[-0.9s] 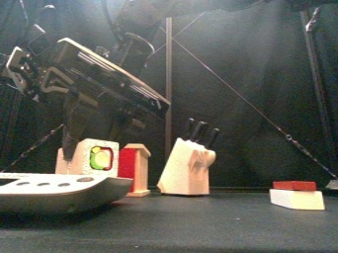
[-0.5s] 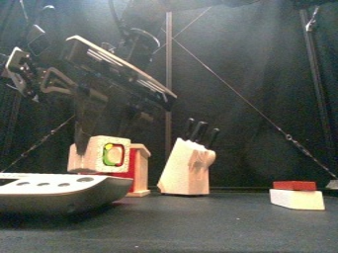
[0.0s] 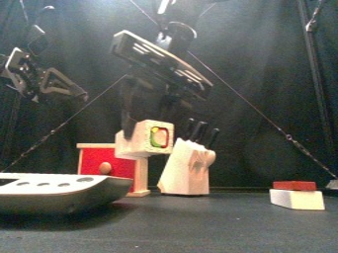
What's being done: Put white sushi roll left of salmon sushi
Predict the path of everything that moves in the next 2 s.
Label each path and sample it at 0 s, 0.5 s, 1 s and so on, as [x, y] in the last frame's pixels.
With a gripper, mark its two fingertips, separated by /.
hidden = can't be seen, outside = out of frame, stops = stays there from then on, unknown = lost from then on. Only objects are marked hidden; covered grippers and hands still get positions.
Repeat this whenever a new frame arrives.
white sushi roll: [144, 139] [211, 156] [231, 167] [238, 184] [238, 192]
right gripper: [127, 139]/[162, 137] [193, 156]/[224, 154] [213, 167]/[243, 166] [219, 173]/[249, 174] [214, 177]/[246, 178]

